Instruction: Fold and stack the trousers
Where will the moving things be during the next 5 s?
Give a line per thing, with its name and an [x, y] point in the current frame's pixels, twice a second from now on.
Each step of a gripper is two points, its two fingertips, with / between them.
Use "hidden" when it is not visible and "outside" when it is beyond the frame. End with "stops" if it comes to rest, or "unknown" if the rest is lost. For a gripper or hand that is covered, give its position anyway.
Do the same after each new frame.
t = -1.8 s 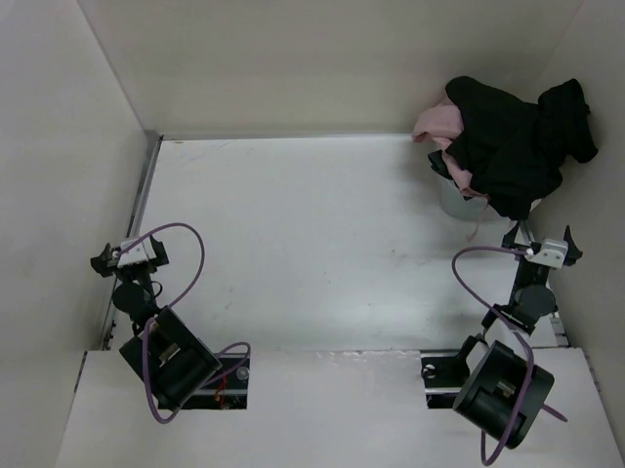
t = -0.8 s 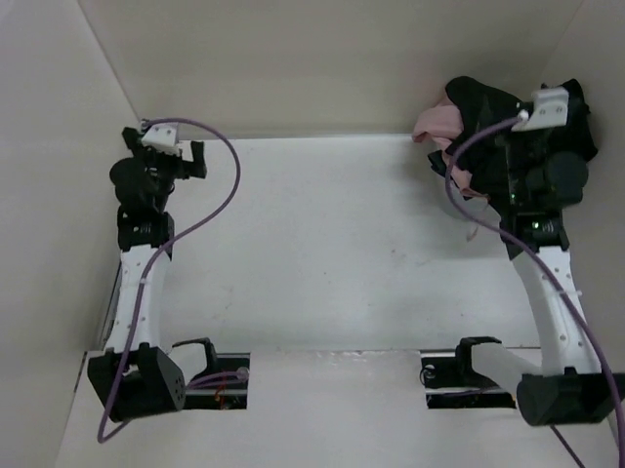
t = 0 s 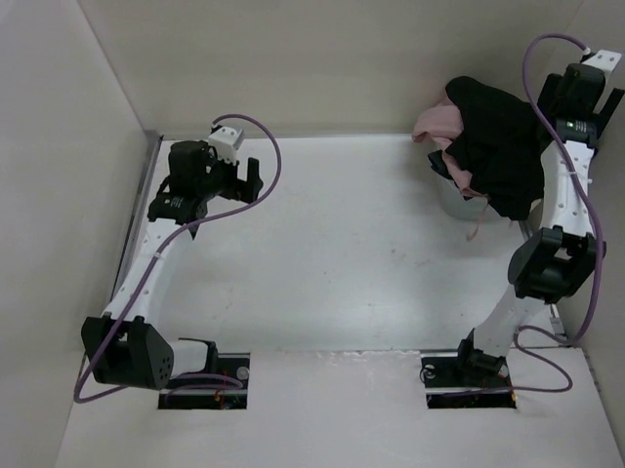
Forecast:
black trousers: [515, 140] [515, 140] [527, 125] [462, 84] [402, 120] [353, 208] [357, 241] [379, 239] [371, 225] [299, 163] [317, 192]
robot's left gripper: [229, 170]/[263, 183] [223, 171]/[257, 183] [214, 170]/[249, 179] [178, 162]/[216, 162] [86, 113]/[132, 104] [207, 139]/[242, 153] [274, 231]/[290, 258] [279, 259]/[288, 287] [256, 235]/[257, 236] [62, 46]/[67, 47] [172, 65]/[181, 69]
robot's right gripper: [557, 110]/[596, 121] [564, 134]/[564, 134] [580, 47]/[580, 47] outside outside [371, 125]/[371, 125] [444, 165]/[444, 165] [452, 156]/[452, 156] [431, 146]/[431, 146] [410, 101]/[410, 101] [404, 128]/[404, 128]

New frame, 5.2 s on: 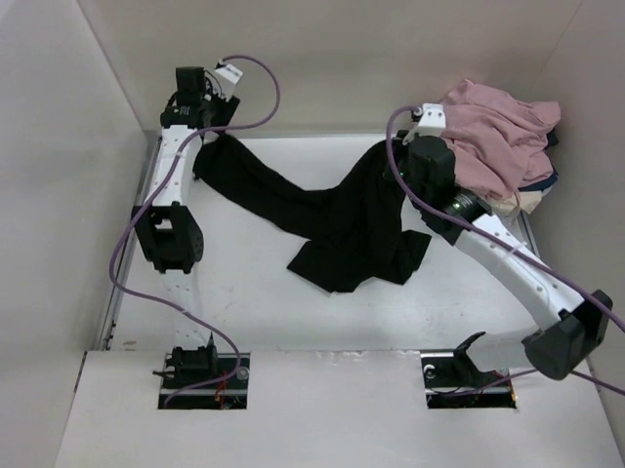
black trousers: [332, 213] [329, 201] [331, 193] [332, 190] [324, 188] [295, 189] [306, 205] [305, 206] [304, 206] [304, 206] [305, 219]
robot's left gripper: [202, 107]/[221, 119] [338, 173]/[342, 209] [400, 255]/[401, 275] [412, 255]/[416, 272] [378, 274]/[378, 276] [185, 173]/[187, 175] [146, 209]/[148, 210] [141, 213]/[143, 214] [140, 215]/[142, 216] [136, 216]/[139, 217] [86, 165]/[90, 166]
robot's right gripper: [387, 149]/[387, 149] [390, 121]/[390, 121] [399, 104]/[399, 104] [403, 112]/[403, 112] [406, 117]/[406, 117] [401, 148]/[401, 148] [381, 172]/[399, 176] [389, 226]/[403, 232] [386, 221]/[403, 231] [388, 223]/[402, 231] [407, 171]/[407, 171]

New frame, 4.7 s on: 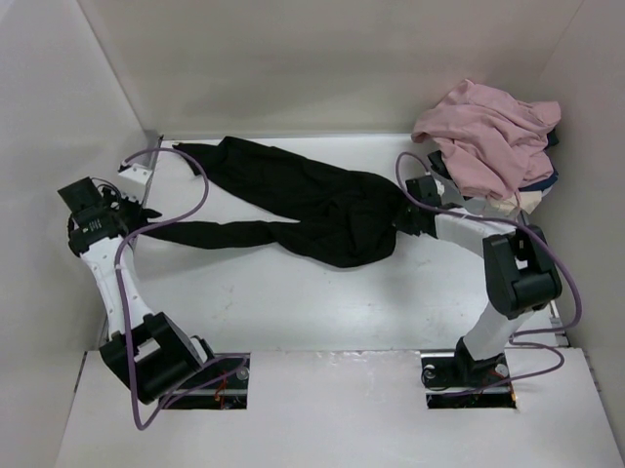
black trousers: [303, 207] [307, 229] [310, 247] [311, 251] [311, 251] [311, 250] [307, 250] [301, 252] stops
robot's left gripper: [128, 215]/[131, 216] [68, 178]/[73, 179] [113, 244]/[120, 247] [120, 199]/[143, 212] [185, 151]/[205, 160] [198, 158]/[205, 163] [160, 200]/[164, 202] [141, 159]/[158, 168] [157, 195]/[171, 201] [143, 209]/[156, 212] [153, 211]/[155, 211]
robot's right gripper: [395, 224]/[395, 224] [439, 206]/[439, 206] [451, 277]/[451, 277] [480, 270]/[490, 279] [426, 245]/[443, 252] [422, 251]/[443, 261] [423, 254]/[440, 260] [405, 198]/[424, 200] [411, 210]/[431, 212] stops

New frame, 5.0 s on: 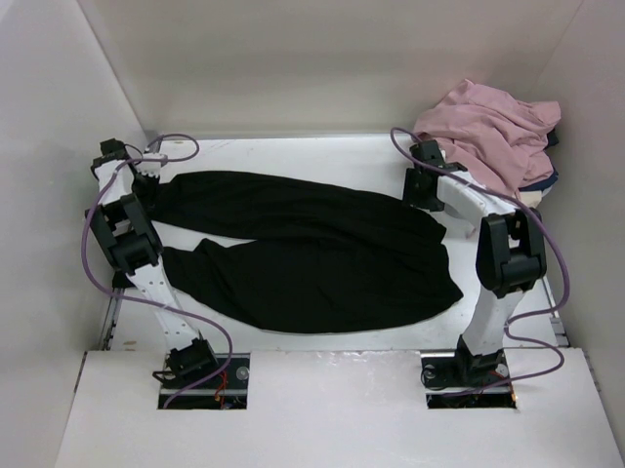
black trousers: [301, 252] [301, 252] [300, 252] [300, 252] [302, 241] [291, 257] [294, 262] [293, 242] [299, 233] [305, 231] [305, 231]
robot's left gripper: [153, 211]/[155, 211] [143, 199]/[144, 200] [137, 193]/[139, 193] [134, 189]/[136, 189] [124, 172]/[127, 173] [94, 211]/[97, 212] [109, 265]/[112, 266] [89, 241]/[92, 242] [94, 164]/[97, 166] [105, 162]/[109, 164] [121, 157]/[138, 166]
robot's right gripper: [411, 207]/[431, 209] [407, 213]/[434, 214] [413, 223]/[435, 222] [419, 230]/[421, 230] [436, 187]/[436, 187] [467, 217]/[467, 217] [466, 236]/[466, 236] [470, 237]/[470, 237] [447, 177]/[447, 177] [440, 160]/[440, 160] [411, 147]/[433, 141]

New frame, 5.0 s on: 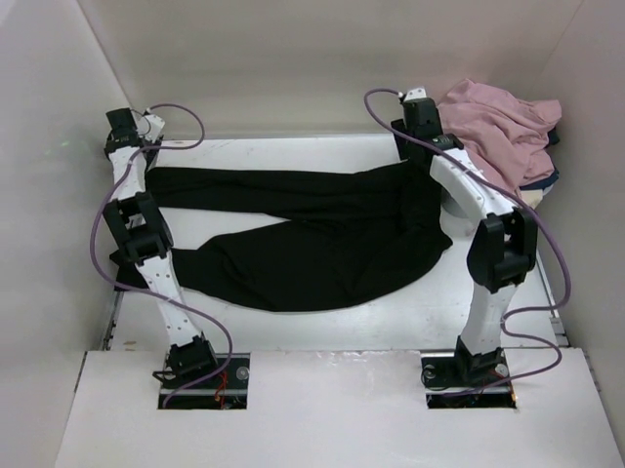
black trousers: [305, 231] [305, 233] [305, 233] [305, 233] [304, 234] [298, 244] [294, 250] [288, 249] [285, 249] [290, 264] [290, 264]
robot's left gripper: [121, 157]/[138, 166] [125, 167]/[145, 179] [122, 270]/[139, 267] [118, 285]/[132, 278] [128, 278]/[130, 277] [77, 277]/[79, 277] [35, 273]/[39, 273] [72, 197]/[75, 198] [94, 270]/[99, 271] [82, 271]/[100, 277] [131, 243]/[147, 250]
robot's right gripper: [410, 147]/[433, 141] [393, 173]/[418, 169] [433, 253]/[453, 264] [432, 259]/[455, 271] [426, 253]/[444, 263] [450, 249]/[450, 249] [491, 291]/[491, 291] [485, 254]/[485, 254] [484, 280]/[484, 280] [479, 281]/[479, 281] [475, 282]/[475, 282]

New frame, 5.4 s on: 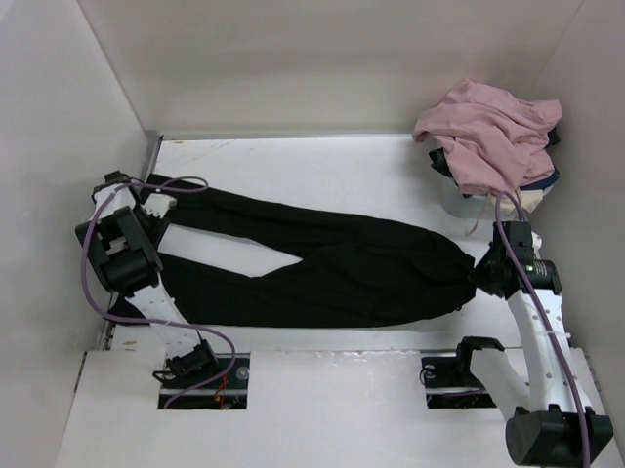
black trousers: [290, 264] [284, 257] [278, 240] [293, 234] [306, 236] [306, 236] [306, 236] [306, 236] [308, 247] [312, 267] [312, 274]
robot's left gripper: [143, 253]/[154, 257] [141, 258]/[143, 258] [86, 183]/[88, 183] [141, 161]/[143, 163] [127, 146]/[130, 147] [145, 166]/[161, 176] [127, 175]/[160, 181] [150, 191]/[160, 192] [147, 203]/[149, 203] [148, 236]/[150, 236] [136, 236]/[154, 238]
robot's right gripper: [476, 282]/[476, 282] [477, 282]/[477, 282] [487, 272]/[487, 272] [479, 251]/[479, 251] [485, 239]/[485, 239] [475, 220]/[500, 230] [425, 266]/[452, 289] [433, 261]/[449, 290] [439, 265]/[439, 265] [483, 270]/[483, 270] [484, 279]/[489, 287]

